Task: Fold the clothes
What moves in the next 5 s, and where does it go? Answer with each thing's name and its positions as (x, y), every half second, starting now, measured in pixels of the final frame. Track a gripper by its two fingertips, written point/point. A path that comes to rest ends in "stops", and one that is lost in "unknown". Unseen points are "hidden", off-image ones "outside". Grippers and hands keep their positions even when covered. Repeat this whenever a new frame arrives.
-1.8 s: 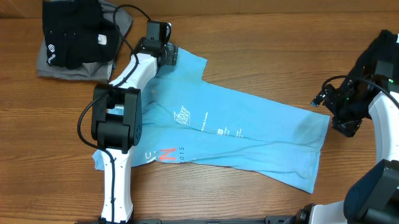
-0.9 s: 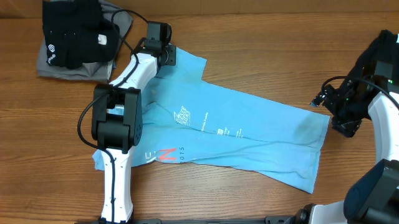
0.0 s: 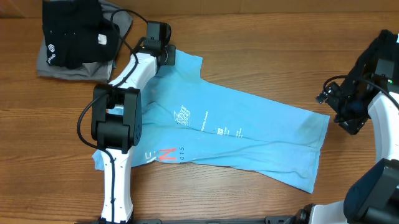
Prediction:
light blue printed T-shirt: (207, 126) (207, 126) (207, 126) (207, 126) (207, 126) (207, 126) (207, 126) (207, 126) (207, 127) (207, 129) (207, 135)
robot's left gripper: (164, 54)/(164, 54) (164, 54)/(164, 54) (164, 54)/(164, 54) (164, 54)/(164, 54) (164, 54)/(164, 54) (164, 54)/(165, 54) (164, 54)/(165, 54) (163, 54)/(165, 54) (164, 55)/(164, 55) (155, 49)/(156, 49) (140, 80)/(140, 80)
robot's right gripper: (317, 102)/(339, 124) (314, 107)/(335, 126) (317, 106)/(335, 122) (318, 108)/(337, 125) (317, 108)/(335, 125) (315, 110)/(332, 128) (313, 113)/(330, 130) (320, 120)/(325, 125) (322, 124)/(322, 124) (323, 133)/(323, 133) (332, 136)/(333, 136)

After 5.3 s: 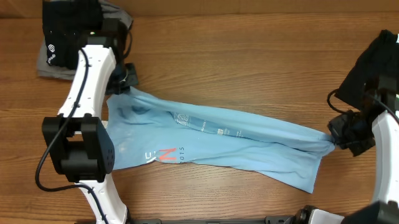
light blue printed T-shirt: (206, 139) (201, 141) (194, 143) (188, 144) (185, 144) (185, 144) (185, 145) (185, 145) (188, 141) (190, 137) (181, 134)
robot's left gripper: (123, 92)/(123, 92) (117, 100)/(117, 100) (114, 109)/(116, 109) (108, 121)/(109, 120) (91, 126)/(119, 120) (112, 118)/(133, 112) (156, 118)/(156, 118) (156, 135)/(156, 135) (155, 136)/(158, 135) (160, 130)/(162, 129) (157, 123)/(171, 115)
robot's right gripper: (335, 143)/(335, 143) (325, 162)/(325, 162) (316, 162)/(316, 162) (316, 164)/(316, 164) (309, 145)/(324, 177) (308, 138)/(315, 151) (301, 155)/(301, 155) (284, 169)/(284, 169) (281, 164)/(281, 164) (312, 143)/(312, 143) (327, 135)/(327, 135)

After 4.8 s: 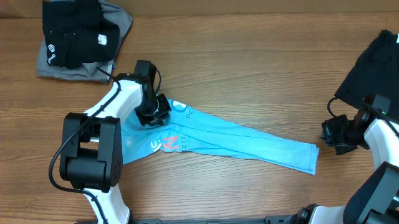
light blue printed T-shirt: (190, 134) (166, 134) (154, 134) (153, 134) (153, 134) (153, 134) (154, 135) (161, 136) (168, 138) (168, 138) (163, 138)
robot's left gripper: (163, 122)/(168, 119) (126, 130)/(152, 117) (112, 134)/(137, 120) (104, 128)/(131, 115) (103, 129)/(131, 116) (103, 129)/(131, 116) (103, 129)/(131, 116) (103, 129)/(131, 116) (103, 127)/(131, 114) stops
robot's right gripper: (321, 137)/(321, 137) (328, 128)/(342, 154) (291, 133)/(311, 154) (258, 135)/(283, 148) (251, 143)/(275, 155) (246, 141)/(269, 152) (257, 151)/(257, 151) (299, 147)/(299, 147) (285, 135)/(285, 135) (238, 132)/(239, 132) (215, 138)/(216, 138)

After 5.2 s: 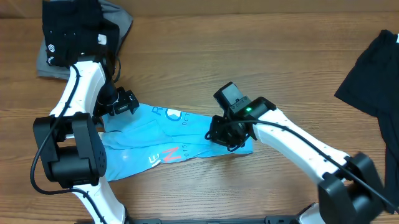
robot's left gripper: (105, 126)/(132, 113) (105, 126)/(132, 114) (105, 126)/(132, 114) (105, 126)/(132, 114) (104, 127)/(132, 114) (104, 127)/(132, 114) (105, 126)/(132, 114) (104, 124)/(132, 112) (94, 123)/(122, 113) (99, 134)/(126, 125) (100, 137)/(127, 128)
robot's right gripper: (211, 140)/(217, 142) (214, 139)/(232, 145) (217, 127)/(232, 131) (212, 133)/(214, 133) (213, 132)/(215, 133) (211, 123)/(219, 128) (247, 116)/(274, 125) (246, 135)/(272, 142) (244, 132)/(270, 140) stops

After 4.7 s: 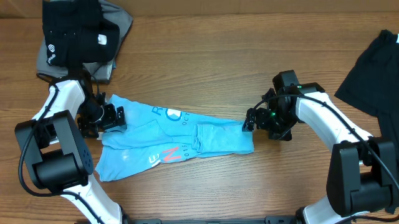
light blue printed T-shirt: (163, 138) (164, 138) (167, 138) (177, 136) (196, 136) (211, 138) (217, 139) (220, 141) (224, 142) (228, 143) (229, 141)
robot's left gripper: (100, 137)/(127, 127) (106, 138)/(127, 131) (124, 138)/(124, 138) (142, 122)/(142, 122) (186, 120)/(186, 120) (218, 125)/(218, 125) (229, 128)/(230, 128) (235, 129)/(236, 129) (238, 130)/(240, 131) (246, 139)/(266, 147) (209, 104)/(241, 111)
robot's right gripper: (243, 131)/(269, 137) (243, 131)/(268, 137) (238, 131)/(262, 138) (236, 130)/(259, 138) (236, 132)/(258, 140) (235, 131)/(258, 139) (235, 131)/(258, 139) (236, 132)/(259, 141) (261, 113)/(282, 126) (281, 107)/(300, 126) (290, 100)/(309, 119)

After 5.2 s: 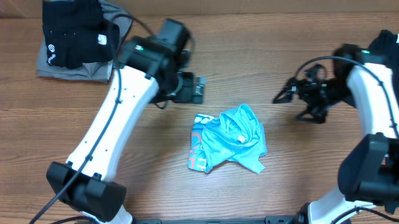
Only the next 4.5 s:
robot's left gripper: (167, 100)/(201, 99) (196, 131)/(223, 132) (216, 141)/(225, 142) (241, 155)/(253, 160) (241, 158)/(254, 164) (162, 109)/(186, 105) (153, 128)/(180, 122) stops
robot's right gripper: (273, 103)/(294, 118) (247, 102)/(273, 112) (248, 102)/(274, 112) (258, 97)/(284, 109) (276, 97)/(301, 112) (263, 111)/(285, 120) (232, 126)/(259, 127) (243, 130)/(254, 130) (257, 127)/(262, 127) (275, 121)/(282, 122)

